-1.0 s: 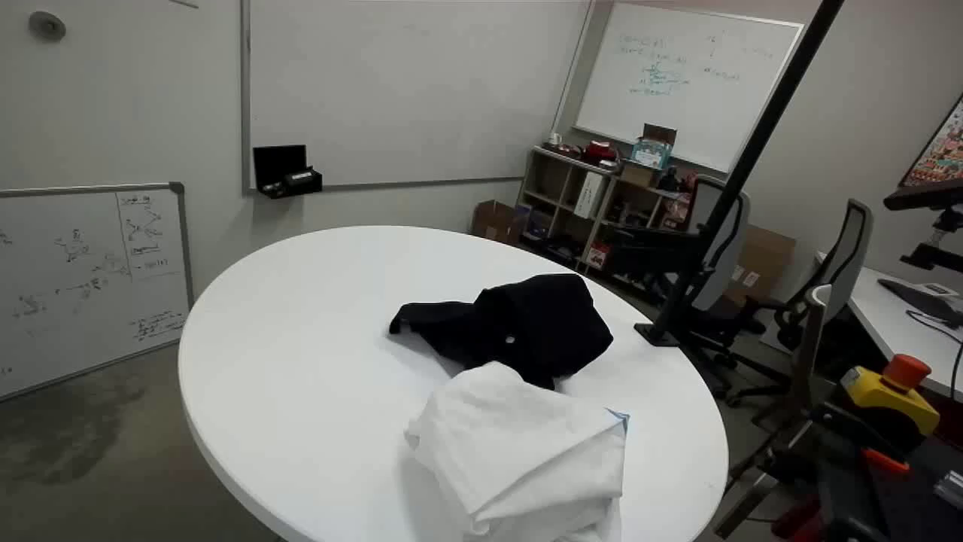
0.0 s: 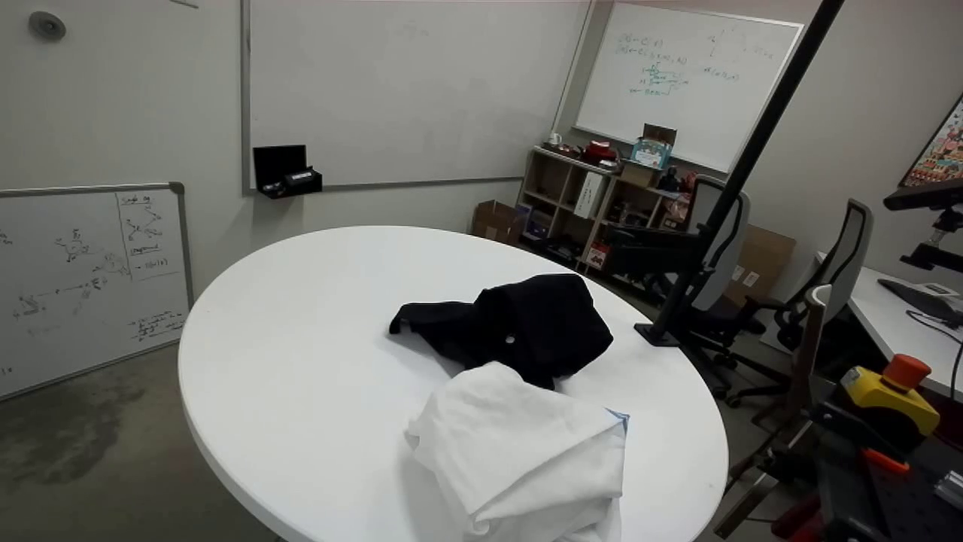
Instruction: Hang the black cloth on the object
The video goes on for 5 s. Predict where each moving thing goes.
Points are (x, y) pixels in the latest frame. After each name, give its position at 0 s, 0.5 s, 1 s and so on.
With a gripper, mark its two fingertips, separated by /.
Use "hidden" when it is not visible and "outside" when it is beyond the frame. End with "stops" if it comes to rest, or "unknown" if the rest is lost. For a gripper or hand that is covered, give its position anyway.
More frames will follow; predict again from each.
gripper: outside (809, 15)/outside (713, 116)/(716, 121) (672, 189)/(667, 207) (649, 241)/(634, 269) (645, 263)/(624, 297) (636, 280)/(609, 315) (622, 291)/(593, 327) (602, 298)/(574, 332) (584, 314)/(573, 328) (581, 322)/(579, 325)

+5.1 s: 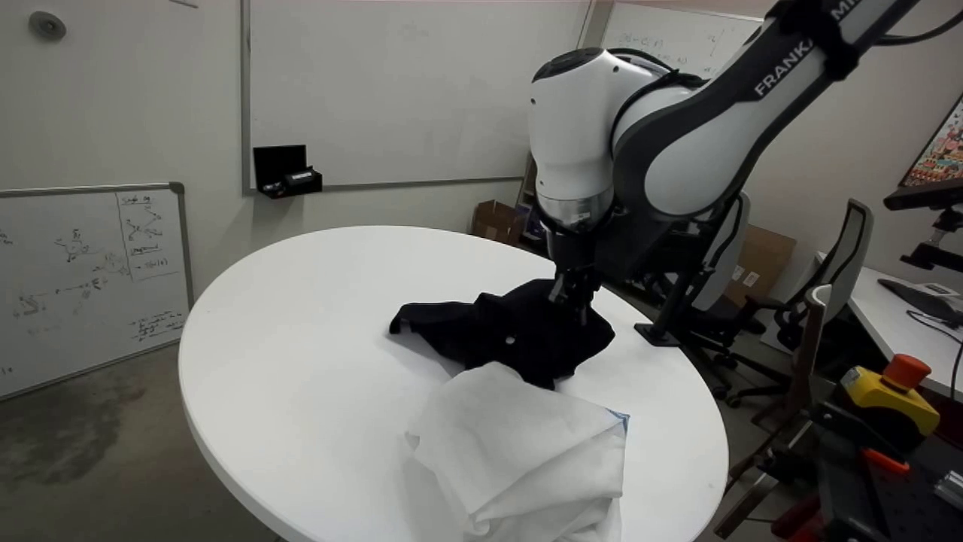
black cloth: (521, 331) (557, 306) (597, 281) (661, 252) (707, 227) (729, 218) (722, 214) (700, 214) (680, 220) (662, 235) (649, 268)
gripper: (581, 319)/(579, 321) (603, 260)/(600, 261) (664, 202)/(661, 203) (735, 152)/(732, 152) (790, 127)/(788, 127) (809, 116)/(806, 115) (787, 121)/(784, 120) (739, 114)/(736, 114) (704, 104)/(701, 105) (692, 119)/(670, 123) (694, 106)/(652, 116)

